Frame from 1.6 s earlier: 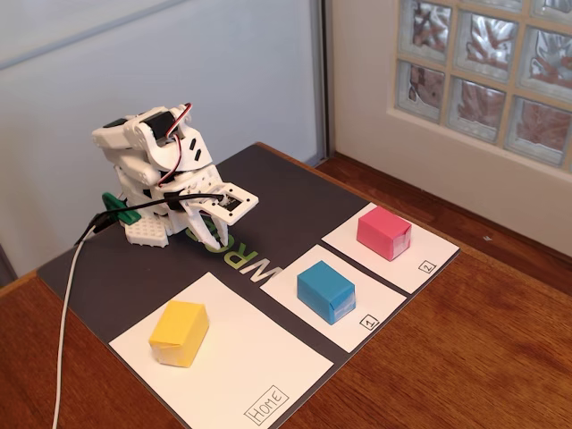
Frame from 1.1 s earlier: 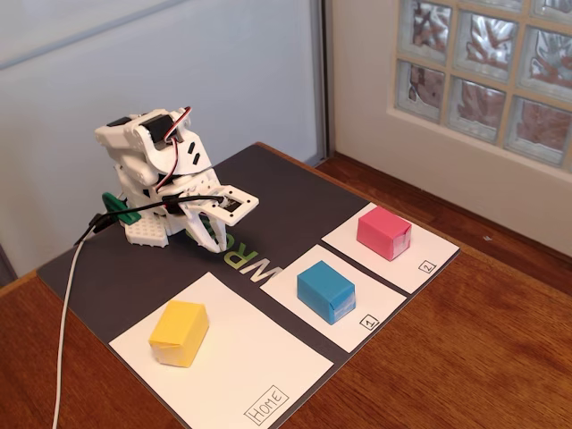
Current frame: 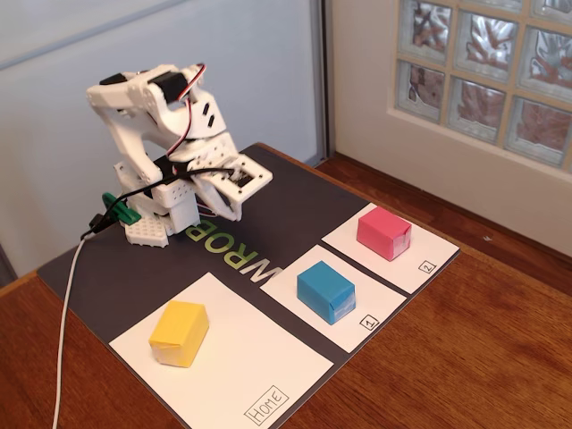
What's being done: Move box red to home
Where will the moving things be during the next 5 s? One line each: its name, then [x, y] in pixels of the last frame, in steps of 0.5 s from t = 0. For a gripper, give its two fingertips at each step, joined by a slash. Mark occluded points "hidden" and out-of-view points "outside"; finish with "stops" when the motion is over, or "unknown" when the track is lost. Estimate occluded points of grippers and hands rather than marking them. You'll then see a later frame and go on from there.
gripper: [238, 218]/[238, 218] [269, 186]/[269, 186] [322, 172]/[322, 172] [364, 192]/[364, 192] [380, 210]/[380, 210] [395, 194]/[395, 194] [392, 196]/[392, 196] [385, 201]/[385, 202] [384, 205]/[356, 230] [391, 209]/[364, 234] [392, 206]/[366, 232]

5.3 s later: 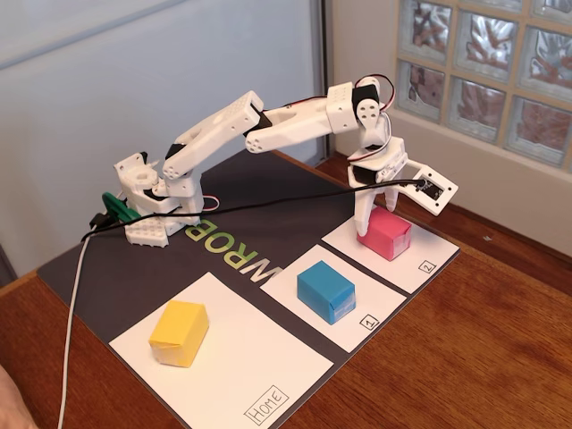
red box: [384, 232] [384, 232] [384, 232] [384, 233] [379, 236] [375, 233] [369, 216] [354, 192] [339, 168] [291, 179] [232, 224]
gripper: [391, 210]/[364, 236] [391, 221]/[364, 245] [391, 226]/[364, 250] [389, 231]/[366, 253] [386, 234]/[370, 249] [366, 232]/[352, 247] [374, 213]/[359, 230] [371, 182]/[356, 201] [348, 167]/[331, 186] [296, 180]/[271, 198] [237, 227]/[203, 240]

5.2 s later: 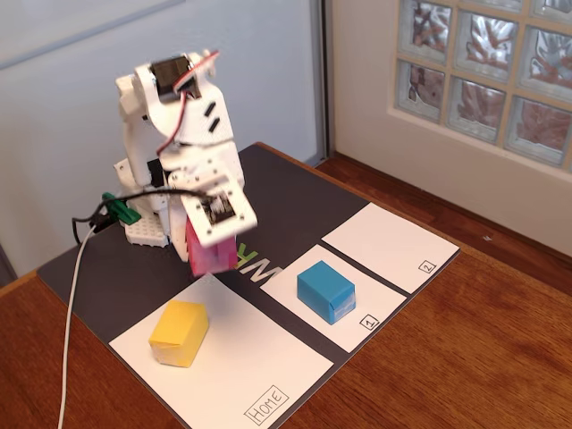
red box: [211, 246] [216, 280] [228, 312] [240, 339] [246, 350] [245, 355] [244, 355] [243, 356] [239, 356] stops
gripper: [228, 243]/[192, 254] [229, 273]/[195, 282] [241, 305]/[207, 314] [251, 334]/[218, 345] [256, 346]/[225, 361] [253, 350]/[223, 364] [254, 349]/[224, 364] [255, 352]/[225, 367] [256, 350]/[216, 370] [252, 332]/[213, 351] [240, 283]/[221, 292]

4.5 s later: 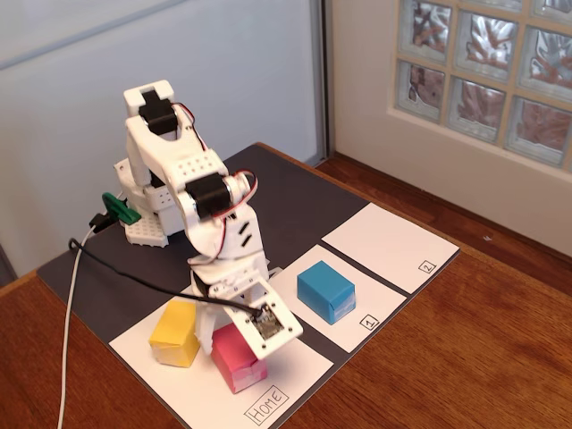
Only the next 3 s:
gripper: [252, 332]/[213, 351] [240, 283]/[221, 292] [245, 218]/[245, 218] [235, 205]/[235, 205] [218, 227]/[218, 227] [217, 236]/[215, 237] [214, 242]/[214, 242]

